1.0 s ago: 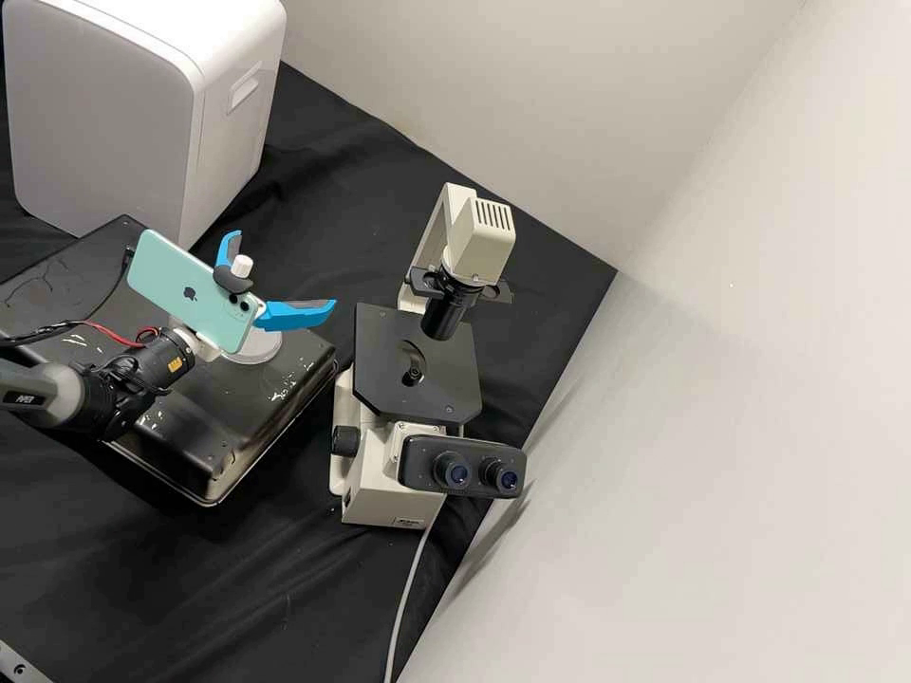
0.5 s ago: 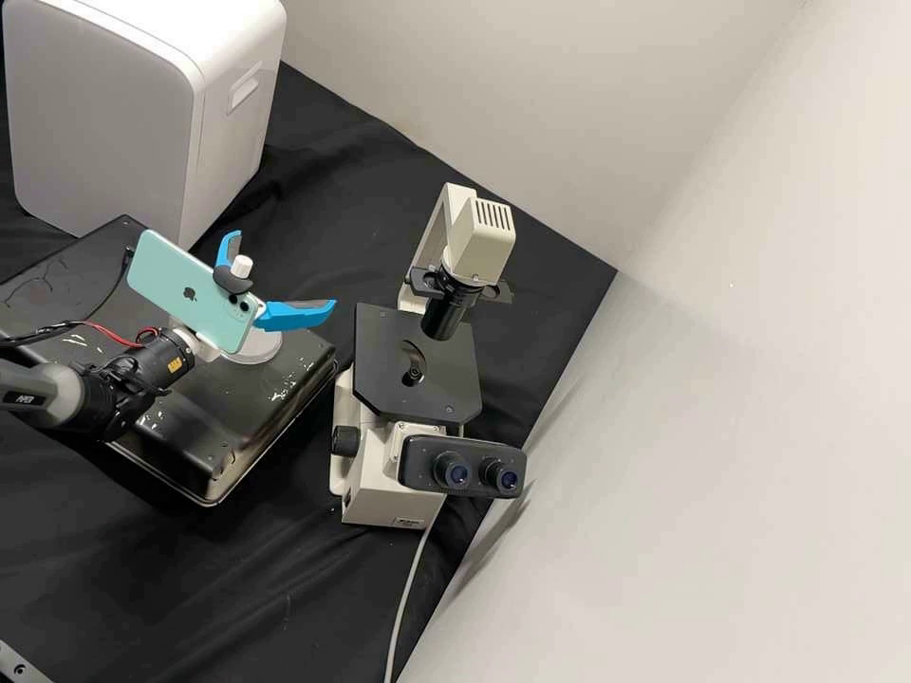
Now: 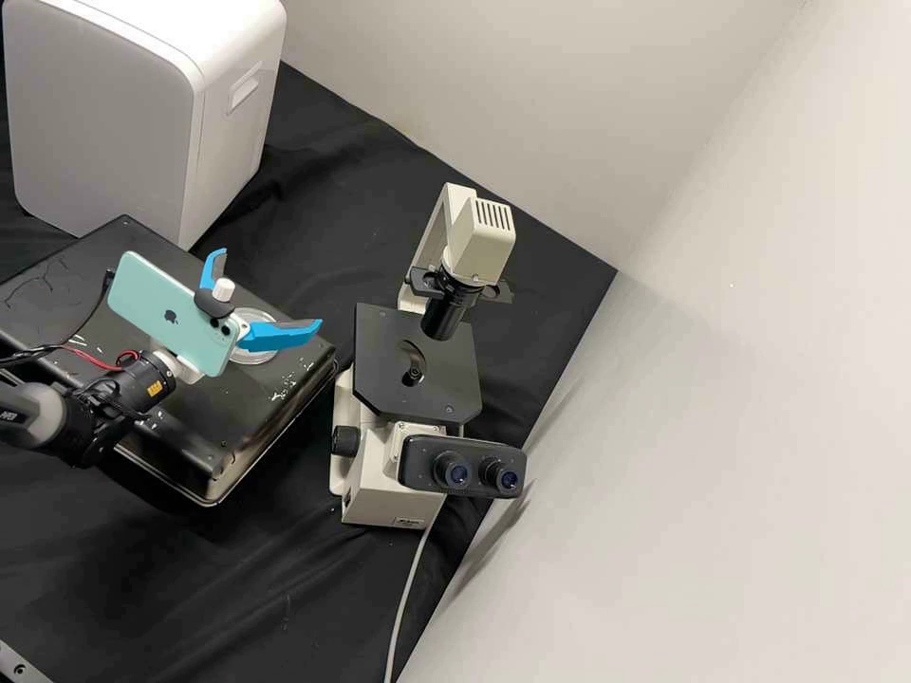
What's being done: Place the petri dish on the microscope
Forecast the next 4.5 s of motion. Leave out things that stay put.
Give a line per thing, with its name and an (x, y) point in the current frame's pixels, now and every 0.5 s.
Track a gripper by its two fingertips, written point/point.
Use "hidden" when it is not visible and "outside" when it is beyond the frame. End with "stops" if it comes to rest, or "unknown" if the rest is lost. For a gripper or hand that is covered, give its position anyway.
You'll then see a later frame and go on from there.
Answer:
blue robot gripper: (225, 249)/(320, 320) (205, 265)/(303, 335) (195, 285)/(291, 351) (189, 293)/(284, 358) (185, 291)/(282, 355) (182, 286)/(280, 347) (186, 285)/(282, 346) (194, 286)/(289, 349) (203, 290)/(293, 351) (213, 292)/(291, 347)

